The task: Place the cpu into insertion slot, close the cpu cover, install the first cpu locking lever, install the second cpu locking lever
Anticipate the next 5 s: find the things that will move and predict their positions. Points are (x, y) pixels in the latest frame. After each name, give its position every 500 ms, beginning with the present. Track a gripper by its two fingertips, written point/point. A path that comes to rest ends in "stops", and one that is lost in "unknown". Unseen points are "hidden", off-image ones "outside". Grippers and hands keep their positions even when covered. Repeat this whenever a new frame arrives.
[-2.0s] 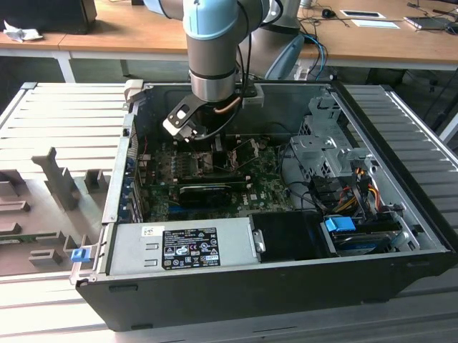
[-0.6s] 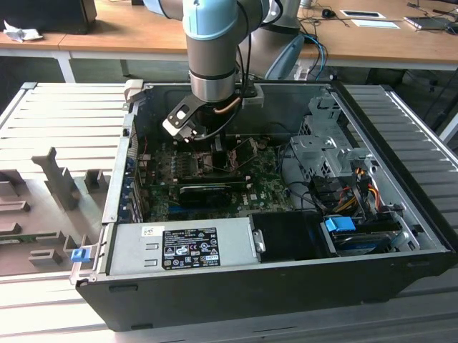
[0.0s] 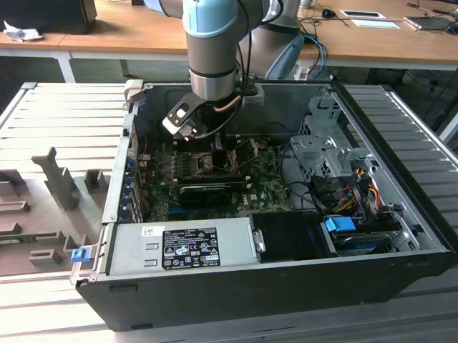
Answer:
gripper: (222, 177)/(218, 160) (222, 175)/(218, 159) (221, 170)/(219, 162) (220, 165)/(220, 165) (220, 164)/(220, 164) (220, 164)/(220, 164) (224, 164)/(224, 164) (224, 161)/(224, 160) (224, 156)/(224, 155) (224, 153)/(224, 153) (227, 153)/(227, 153)

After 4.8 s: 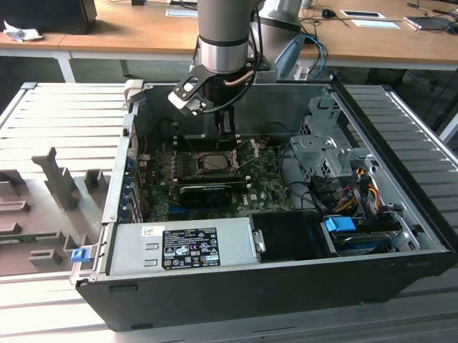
gripper: (226, 153)/(226, 153) (227, 152)/(227, 151) (229, 150)/(229, 150) (232, 150)/(232, 149) (236, 149)/(236, 149) (239, 149)/(239, 149) (244, 149)/(243, 149) (250, 148)/(249, 148) (253, 148)/(253, 148) (255, 148)/(255, 148) (258, 148)/(258, 148)

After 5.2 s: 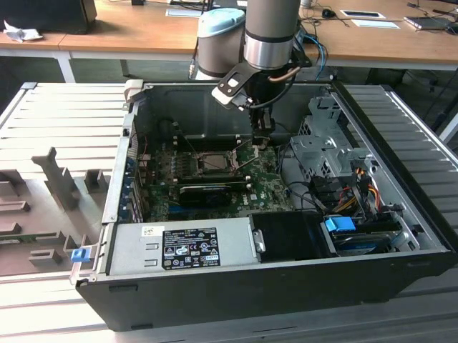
gripper: (260, 148)/(260, 148) (267, 148)/(267, 148) (271, 149)/(271, 149) (270, 152)/(270, 152) (267, 152)/(267, 152) (263, 153)/(263, 152) (261, 153)/(261, 152) (259, 153)/(259, 153) stops

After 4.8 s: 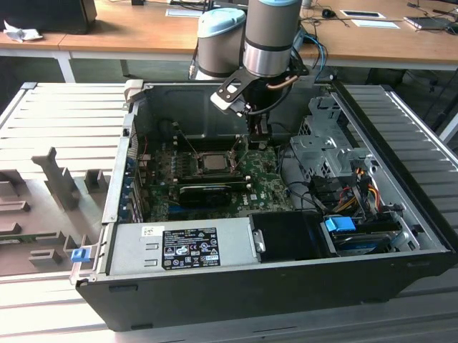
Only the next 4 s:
gripper: (257, 153)/(257, 153) (256, 153)/(256, 153) (255, 153)/(255, 153) (254, 153)/(254, 153) (252, 153)/(252, 153) (250, 153)/(250, 153) stops

